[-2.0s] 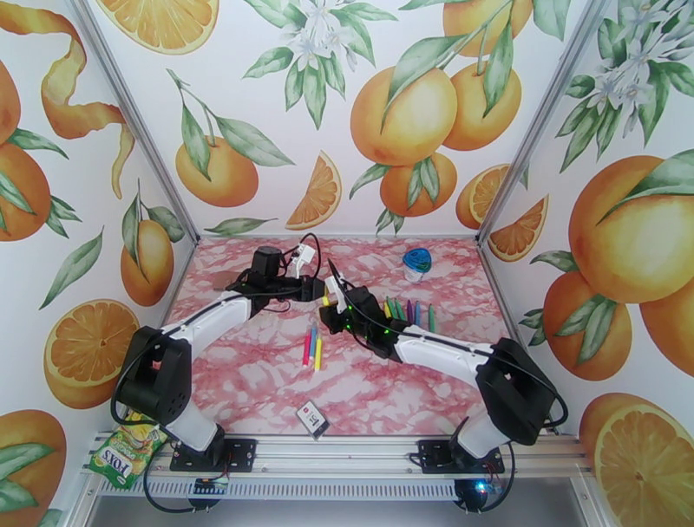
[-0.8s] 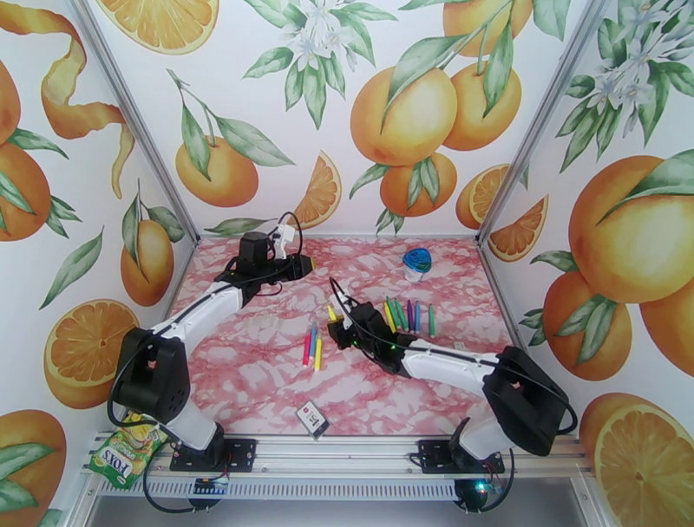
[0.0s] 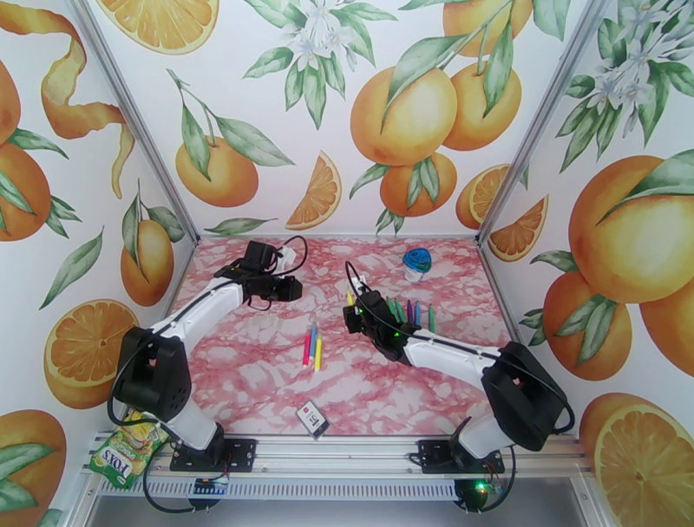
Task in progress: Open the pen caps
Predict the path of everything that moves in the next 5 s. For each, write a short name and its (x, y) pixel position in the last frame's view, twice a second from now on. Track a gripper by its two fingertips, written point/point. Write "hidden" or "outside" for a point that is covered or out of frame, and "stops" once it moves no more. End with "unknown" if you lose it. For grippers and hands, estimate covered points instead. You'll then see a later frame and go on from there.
yellow highlighter pen: (354, 308) (363, 310) hidden hidden hidden hidden hidden hidden (383, 319) stops
clear pen cap: (300, 291) (297, 308) hidden hidden hidden hidden (284, 323) stops
left gripper: (301, 288)/(300, 293) (300, 305)/(297, 308) (298, 316)/(294, 319) (296, 321)/(292, 323) (296, 322)/(290, 325) (298, 320)/(290, 324) (302, 313)/(295, 319) (304, 301)/(300, 310) (289, 293)/(287, 303) (279, 290)/(279, 300) (278, 290)/(278, 299)
right gripper: (350, 311)/(356, 310) (360, 312)/(366, 311) (367, 316)/(372, 315) (372, 318)/(377, 317) (373, 319)/(381, 317) (371, 318)/(382, 315) (364, 315)/(374, 312) (346, 323)/(354, 318) (324, 340)/(333, 335) (316, 347)/(325, 343) (317, 351)/(325, 349)

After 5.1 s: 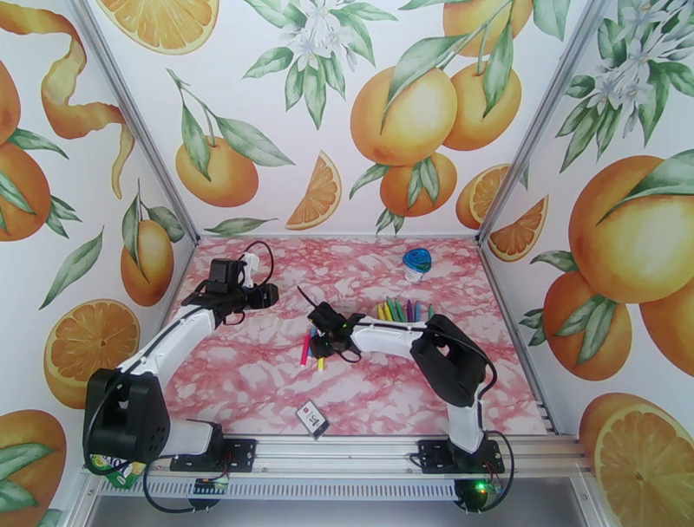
yellow highlighter pen: (321, 351) (327, 351) (332, 350) (336, 345) (332, 327) (328, 317) (326, 314) stops
clear pen cap: hidden hidden hidden (329, 325) (325, 309) (322, 298) (321, 296) stops
left gripper: (278, 290)/(278, 299) (278, 290)/(278, 299) (281, 287)/(281, 297) (290, 285)/(290, 295) (308, 285)/(308, 295) (319, 286)/(319, 295) (324, 286)/(324, 296) (327, 286)/(326, 295) (326, 287)/(326, 294) stops
right gripper: (317, 351)/(325, 350) (324, 351)/(330, 350) (329, 351)/(334, 349) (332, 346)/(338, 344) (330, 328)/(335, 326) (326, 319)/(331, 317) (324, 317)/(329, 315) stops

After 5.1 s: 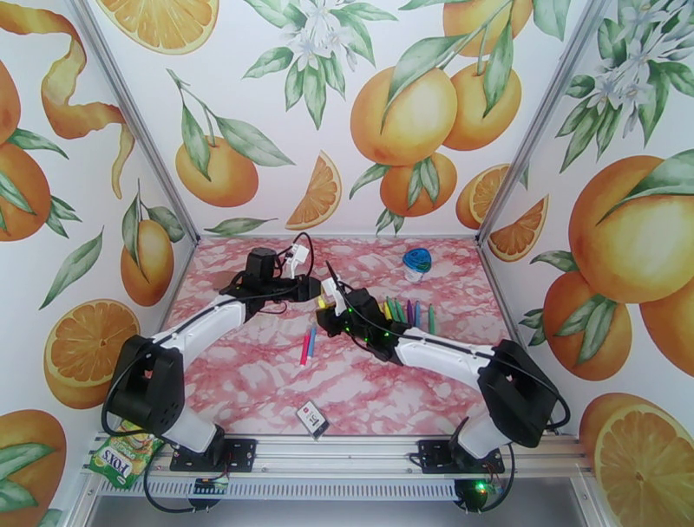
yellow highlighter pen: (324, 310) (329, 322) (342, 318) (358, 310) (366, 309) (369, 315) (371, 318) (374, 320) (374, 320) hidden (374, 320)
clear pen cap: (319, 291) (306, 280) (304, 289) (305, 304) (304, 313) hidden hidden hidden hidden (291, 325) (291, 325)
left gripper: (321, 286)/(321, 291) (308, 277)/(308, 281) (306, 287)/(304, 291) (306, 303)/(304, 306) (304, 317)/(301, 320) (302, 325)/(299, 327) (301, 326)/(296, 328) (303, 325)/(295, 329) (304, 318)/(296, 324) (299, 303)/(294, 311) (280, 300)/(277, 308)
right gripper: (322, 314)/(327, 312) (326, 326)/(332, 324) (340, 322)/(345, 320) (355, 314)/(360, 313) (364, 313)/(369, 311) (366, 317)/(372, 316) (368, 319)/(374, 318) (367, 319)/(377, 317) (362, 317)/(372, 314) (338, 323)/(347, 318) (314, 337)/(323, 332)

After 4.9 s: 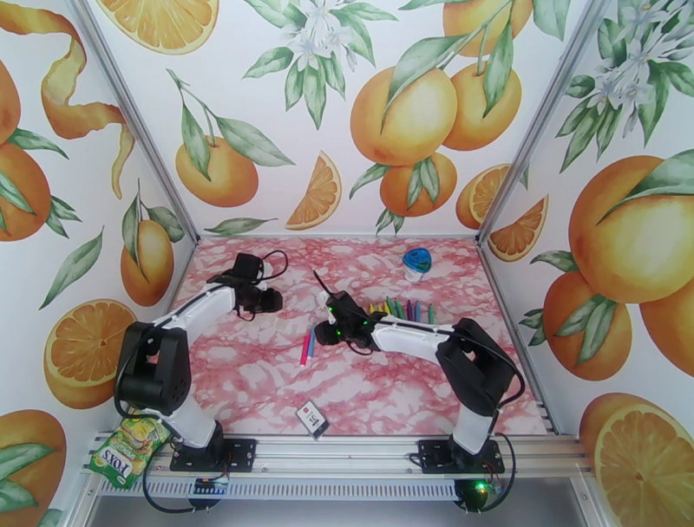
blue highlighter pen: (312, 340) (312, 340) (316, 340) (322, 340) (333, 338) (345, 335) (339, 329) (333, 324) (327, 318) (314, 314) hidden
left gripper: (282, 299)/(279, 308) (273, 301)/(271, 310) (270, 301)/(268, 310) (271, 301)/(269, 310) (280, 298)/(278, 306) (288, 294)/(287, 303) (301, 291)/(300, 300) (314, 289)/(313, 298) (326, 286)/(325, 296) stops
right gripper: (316, 336)/(324, 331) (309, 342)/(319, 338) (311, 343)/(319, 341) (319, 343)/(324, 340) (330, 339)/(336, 337) (342, 336)/(347, 334) (337, 332)/(342, 329) (332, 327)/(337, 325) (327, 323)/(332, 320) stops

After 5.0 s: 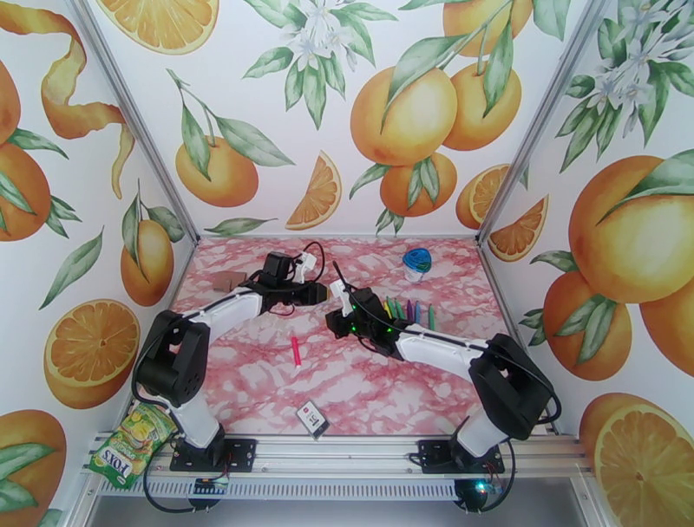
blue highlighter pen: hidden hidden (317, 284) (314, 292) (314, 303) (313, 310) (314, 312) stops
left gripper: (329, 288)/(327, 298) (325, 281)/(323, 289) (322, 273)/(318, 279) (323, 281)/(318, 287) (327, 294)/(322, 301) (327, 299)/(321, 307) (323, 304)/(317, 312) (319, 309)/(314, 317) (313, 308)/(309, 315) (302, 299)/(299, 307) (288, 295)/(286, 304)
right gripper: (327, 320)/(331, 318) (332, 320)/(336, 317) (336, 320)/(342, 317) (338, 319)/(345, 315) (340, 319)/(348, 313) (334, 323)/(342, 317) (330, 319)/(337, 313) (326, 315)/(332, 308) (322, 313)/(329, 307) (319, 315)/(326, 309) (316, 316)/(322, 311)

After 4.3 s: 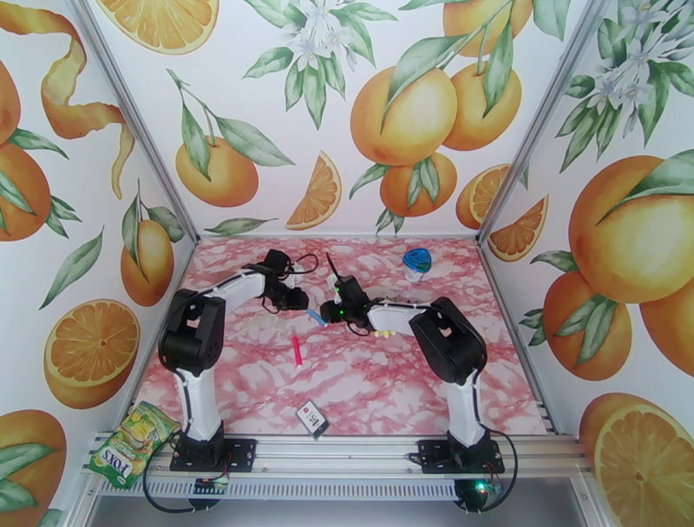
blue highlighter pen: (314, 316) (314, 316) (314, 316) (314, 316) (328, 312) (331, 305) stops
left gripper: (308, 300)/(305, 308) (293, 297)/(291, 305) (279, 293)/(278, 302) (265, 290)/(265, 299) (280, 286)/(280, 296) (310, 277)/(310, 286) (320, 275)/(320, 284) (323, 275)/(323, 285) (327, 276)/(327, 286) stops

